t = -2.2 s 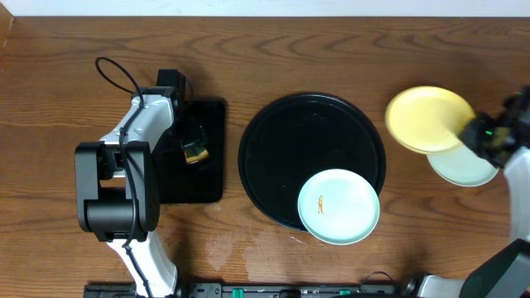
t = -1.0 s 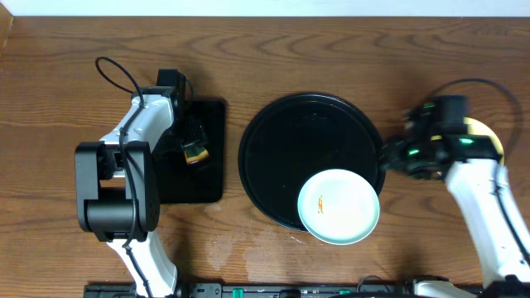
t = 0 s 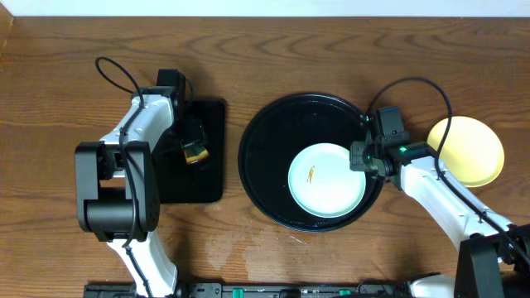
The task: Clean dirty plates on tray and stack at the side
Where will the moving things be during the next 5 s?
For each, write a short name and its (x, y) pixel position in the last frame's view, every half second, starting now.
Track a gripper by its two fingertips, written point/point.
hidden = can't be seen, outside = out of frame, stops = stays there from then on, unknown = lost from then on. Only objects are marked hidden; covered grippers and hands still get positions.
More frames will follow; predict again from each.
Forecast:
pale green plate: (327, 180) (326, 180) (322, 169) (319, 152) (320, 151) (322, 161) (322, 161) (320, 159) stops
green and yellow sponge: (193, 147) (193, 147) (193, 147) (193, 147) (193, 147) (197, 151) (199, 152) (199, 154) (199, 155) (199, 157) (200, 160)
robot's left gripper: (169, 154)/(200, 144) (169, 154)/(200, 144) (169, 154)/(200, 144) (169, 154)/(200, 144) (169, 154)/(200, 144) (175, 161)/(206, 150) (178, 158)/(209, 149) (183, 148)/(203, 142) (199, 155)/(201, 155) (186, 161)/(203, 157) (202, 167)/(204, 166)
robot's right gripper: (361, 156)/(361, 156) (359, 172)/(370, 174) (355, 169)/(355, 169) (349, 139)/(358, 136) (350, 159)/(360, 160) (355, 163)/(360, 164) (354, 159)/(356, 159) (350, 155)/(350, 155) stops

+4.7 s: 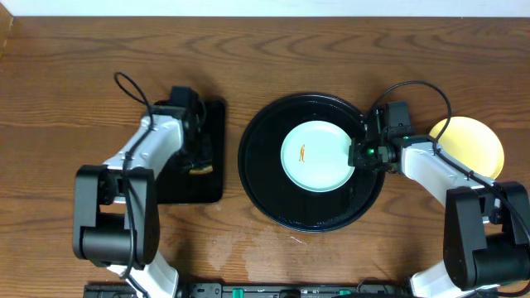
green and yellow sponge: (200, 158) (200, 161) (202, 157) (201, 161) (199, 163) (200, 150) (286, 130) (318, 157) (311, 144) (261, 136) (212, 129)
robot's left gripper: (197, 166)/(206, 164) (191, 169)/(207, 166) (197, 152)/(200, 151) (185, 162)/(205, 159) (196, 160)/(198, 160) (200, 142)/(202, 142) (288, 130)/(290, 130) (318, 157)/(319, 157) (292, 143)/(293, 143) (276, 126)/(277, 127) (224, 119)/(225, 119)

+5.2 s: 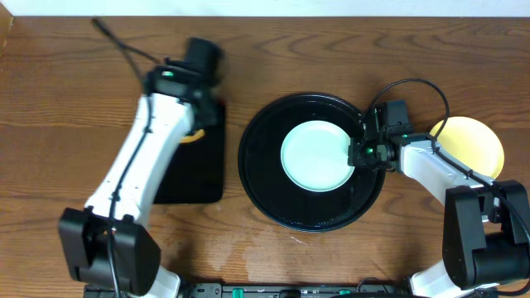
pale green plate: (318, 156) (318, 156) (318, 156) (317, 157) (317, 157) (315, 158) (312, 157) (311, 156) (309, 157) (310, 152) (317, 142)
green and yellow sponge: (192, 126) (190, 147) (189, 155) stops
robot's left gripper: (185, 120)/(187, 119) (184, 152)/(189, 151) (173, 157)/(203, 151) stops
robot's right gripper: (351, 155)/(351, 155) (351, 155)/(351, 155) (349, 153)/(349, 153) (354, 154)/(354, 154) (349, 145)/(363, 143) (346, 155)/(351, 155) (346, 150)/(346, 150) (351, 143)/(355, 143) (342, 153)/(343, 153) (338, 147)/(338, 147) (361, 129)/(361, 129)

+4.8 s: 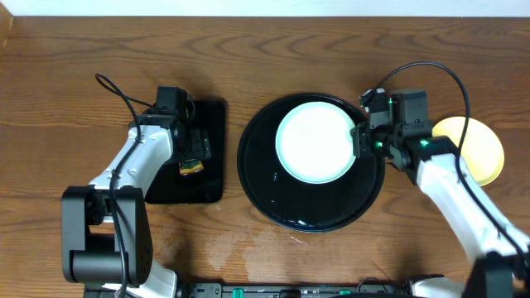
pale green plate: (316, 142) (319, 140) (322, 138) (325, 136) (326, 136) (326, 136) (327, 134) (330, 133) (338, 134) (344, 130) (437, 136)
robot's right gripper: (352, 132)/(352, 132) (361, 124)/(361, 124) (350, 128)/(350, 128) (352, 126)/(352, 126) (352, 125)/(352, 125) (352, 125)/(352, 125) (353, 124)/(353, 124) (360, 122)/(360, 122) (360, 126)/(360, 126) (387, 126)/(387, 126) (475, 159)/(475, 159)

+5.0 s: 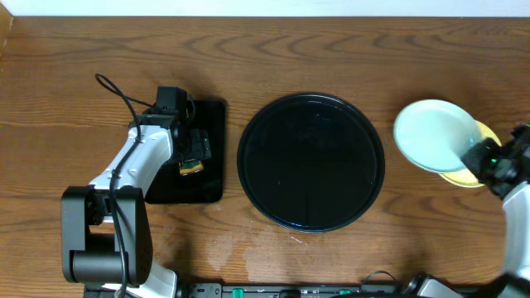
pale green plate: (437, 136) (463, 145) (466, 151) stops
robot's left gripper: (172, 157)/(204, 151) (172, 157)/(204, 151) (172, 157)/(204, 151) (172, 157)/(204, 151) (172, 157)/(204, 151) (172, 157)/(204, 151) (172, 157)/(204, 151) (172, 157)/(204, 151) (168, 162)/(201, 157) (147, 151)/(184, 143) (142, 168)/(179, 162)
robot's right gripper: (475, 159)/(475, 159) (487, 157)/(497, 176) (425, 129)/(442, 136) (357, 160)/(391, 152) (380, 179)/(428, 163) (377, 183)/(423, 173) (375, 175)/(420, 165) stops

